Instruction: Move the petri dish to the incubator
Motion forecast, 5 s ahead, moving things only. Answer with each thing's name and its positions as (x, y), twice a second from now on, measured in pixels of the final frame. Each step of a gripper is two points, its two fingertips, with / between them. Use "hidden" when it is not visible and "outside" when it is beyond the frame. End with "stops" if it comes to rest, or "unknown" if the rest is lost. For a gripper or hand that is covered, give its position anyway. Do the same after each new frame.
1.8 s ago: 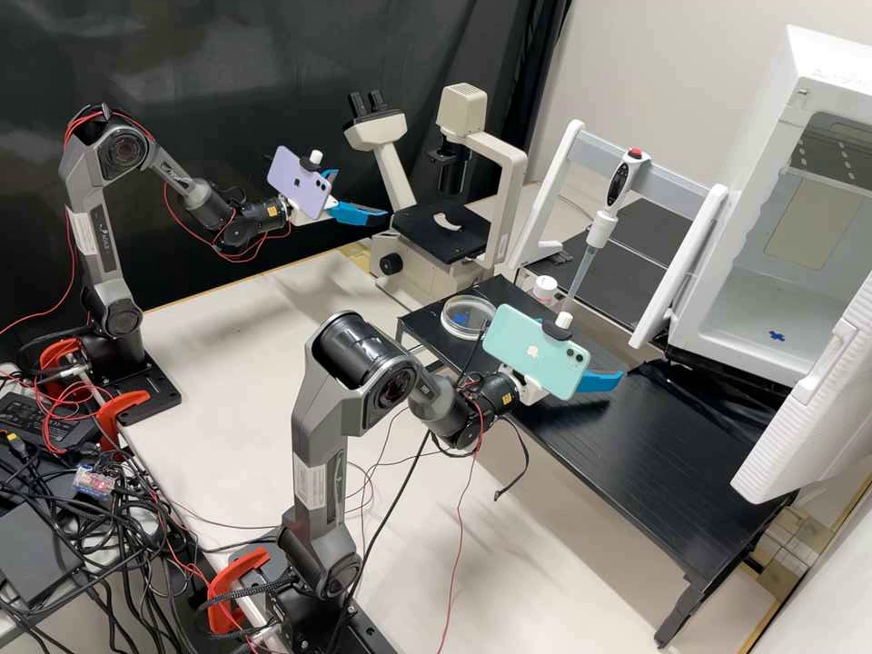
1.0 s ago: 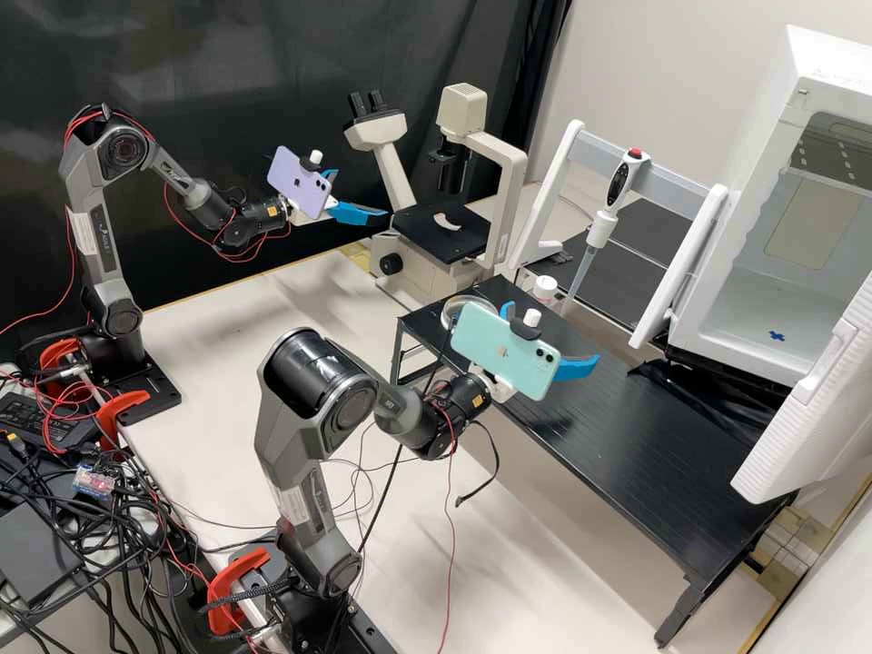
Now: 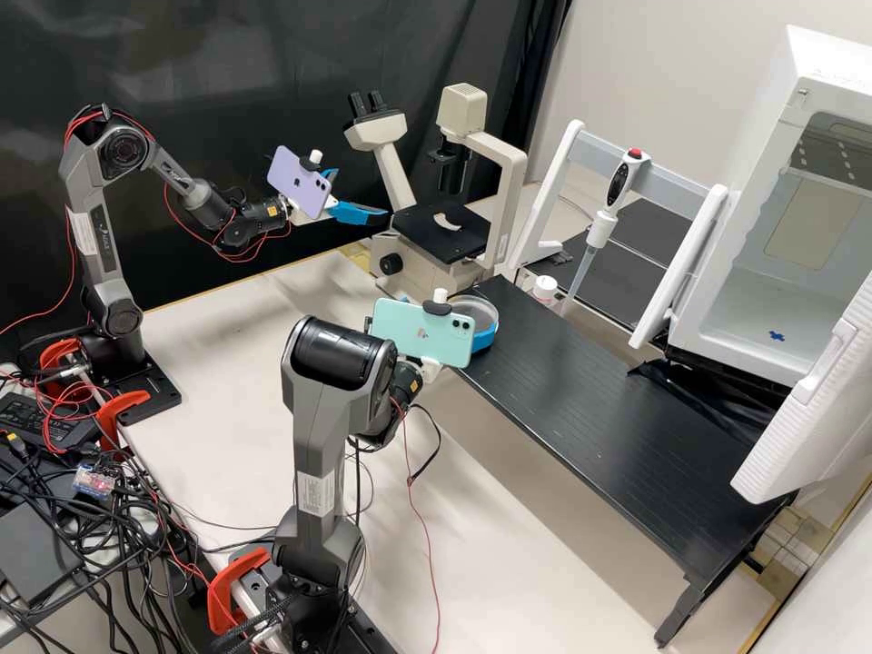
robot's right gripper: (496, 333)/(420, 307) (514, 337)/(439, 307) (524, 342)/(450, 309) (520, 343)/(446, 308) (517, 318)/(438, 296) (512, 335)/(436, 306) (492, 330)/(447, 313) (495, 331)/(450, 313) (497, 332)/(453, 313) (502, 332)/(457, 314) (547, 344)/(503, 320)

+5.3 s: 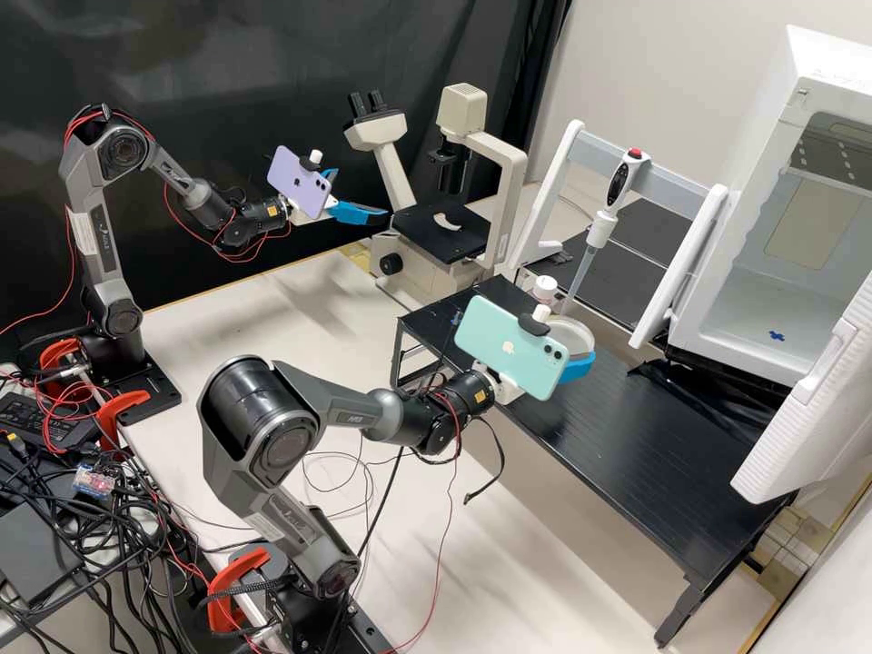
clear petri dish: (563, 341) (668, 350) (715, 344) (763, 339) (794, 333) stops
robot's right gripper: (590, 357)/(547, 326) (693, 369)/(649, 331) (770, 371)/(726, 330) (819, 364)/(774, 325) (840, 353)/(796, 316) (826, 347)/(784, 313) (841, 363)/(769, 304) (843, 371)/(771, 313) (831, 369)/(756, 314) (836, 405)/(764, 337) (765, 402)/(687, 325)

